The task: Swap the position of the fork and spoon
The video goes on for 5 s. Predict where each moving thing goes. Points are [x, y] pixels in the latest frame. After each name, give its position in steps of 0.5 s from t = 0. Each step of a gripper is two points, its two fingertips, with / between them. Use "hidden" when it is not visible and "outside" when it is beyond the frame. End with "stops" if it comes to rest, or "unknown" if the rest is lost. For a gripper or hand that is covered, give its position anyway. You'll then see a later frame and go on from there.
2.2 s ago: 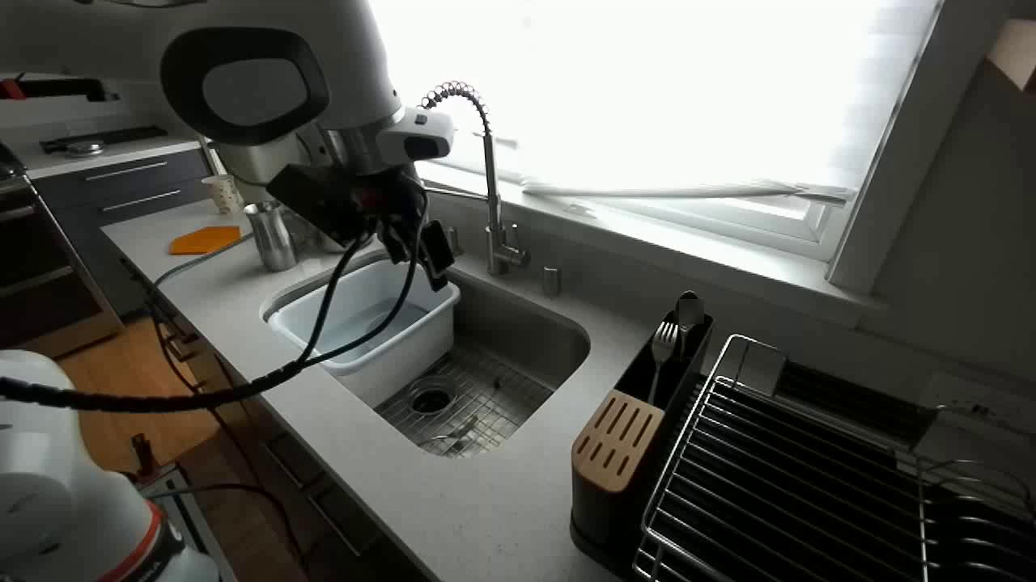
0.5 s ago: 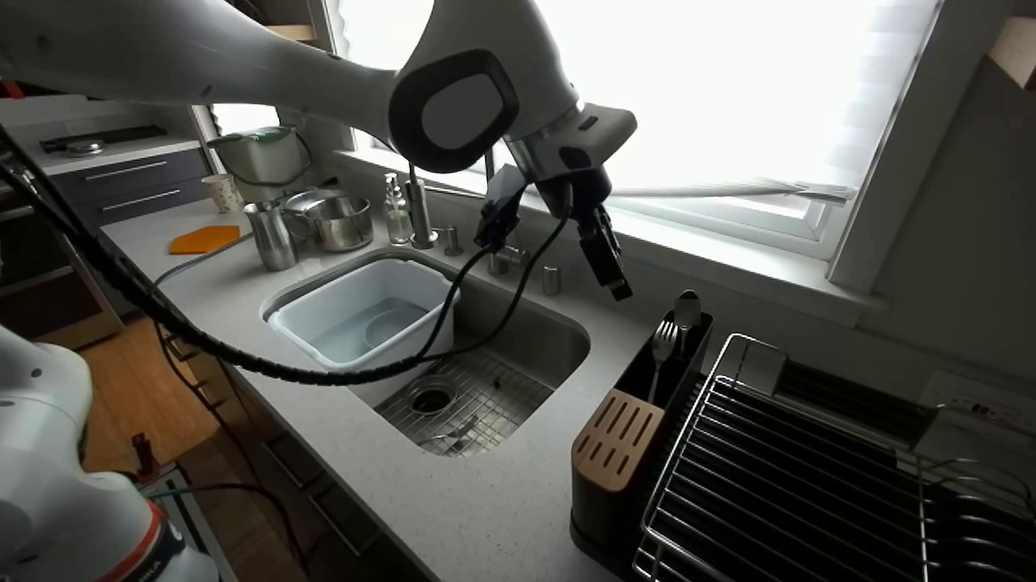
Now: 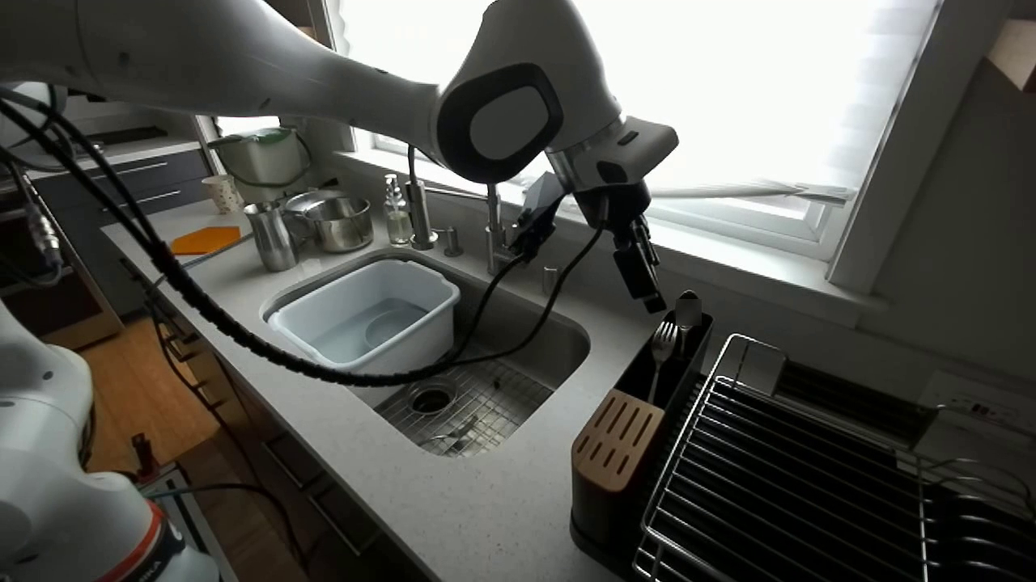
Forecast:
metal spoon: [681, 344] [681, 344] [681, 344] [685, 342] [690, 339] [697, 308] [698, 273] [690, 277] [676, 307] [663, 337] [661, 373]
gripper: [659, 310]/[653, 270] [680, 316]/[671, 278] [682, 316]/[673, 286] [688, 310]/[685, 302] [700, 303]/[699, 301] [705, 270]/[704, 268] [709, 218]/[709, 216] [694, 231]/[693, 228] [674, 267]/[674, 265] [675, 293]/[675, 290] [678, 323]/[678, 318]

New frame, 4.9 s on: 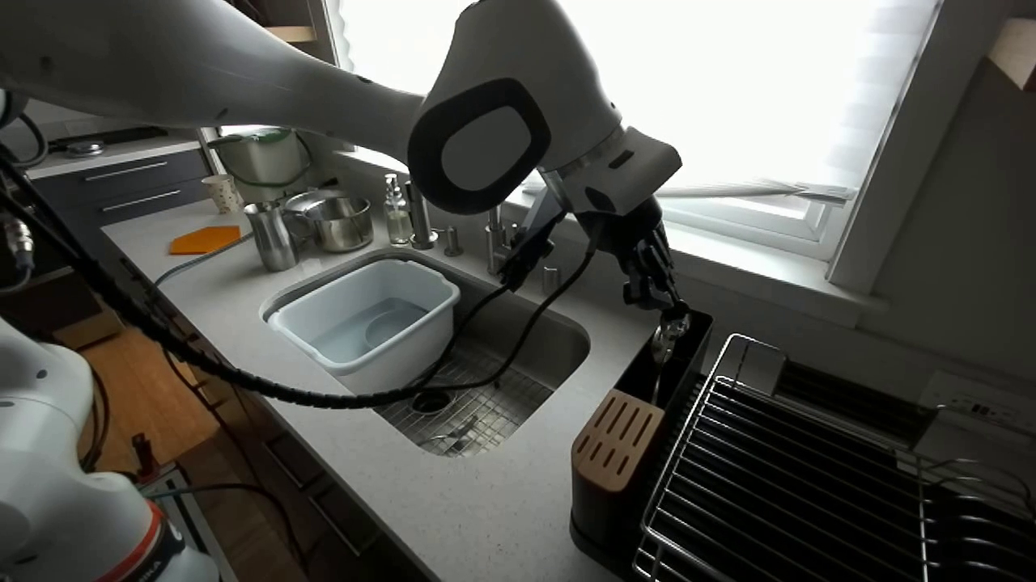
metal spoon: [662, 370] [657, 391] stops
gripper: [677, 319]/[678, 315] [675, 344]/[677, 311] [655, 342]/[661, 294] [662, 334]/[669, 292] [672, 339]/[683, 303] [672, 340]/[681, 319] [683, 334]/[685, 330] [683, 329]/[683, 329] [670, 319]/[670, 318] [664, 310]/[668, 305] [638, 322]/[664, 303]

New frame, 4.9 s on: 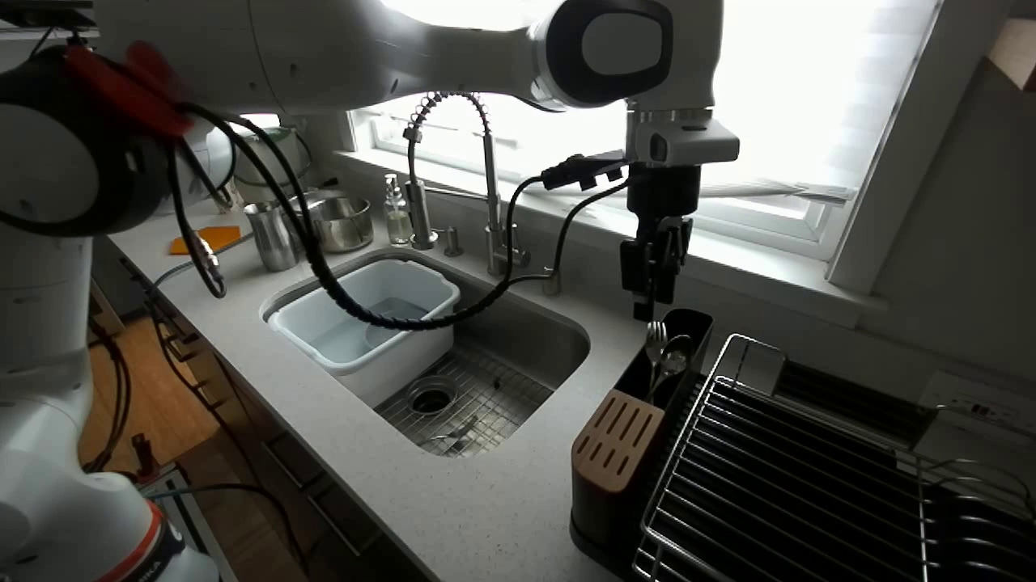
metal spoon: [657, 391] [657, 391] [657, 391] [657, 391] [658, 392] [650, 395] [635, 399] [626, 401] stops
metal fork: [652, 377] [652, 377] [652, 377] [652, 377] [653, 376] [655, 368] [658, 356] [660, 331] [664, 288] [664, 262] [661, 262]
gripper: [647, 323]/[665, 307] [636, 316]/[684, 293] [627, 337]/[683, 320] [631, 350]/[669, 341] [642, 350]/[662, 346] [650, 334]/[660, 332] [657, 323]/[658, 322] [662, 292]/[664, 291] [654, 234]/[656, 233] [644, 197]/[646, 195] [639, 214]/[640, 213]

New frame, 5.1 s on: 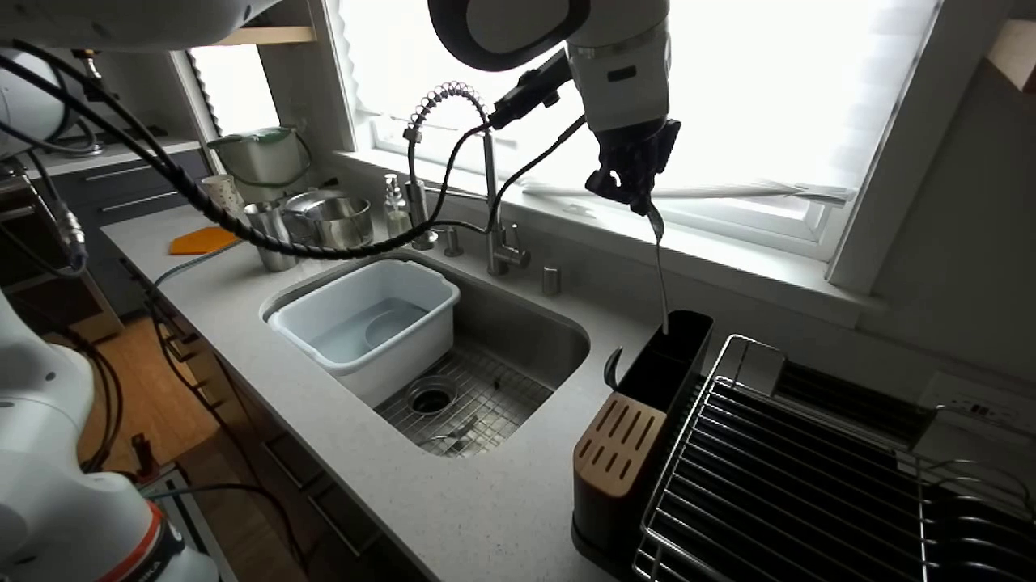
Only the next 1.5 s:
metal spoon: [626, 401] [626, 401] [635, 389] [650, 389]
metal fork: [660, 262] [665, 277] [682, 335] [685, 341]
gripper: [641, 215]/[643, 214] [651, 230]/[653, 228] [645, 250]/[667, 227] [647, 265]/[694, 216]

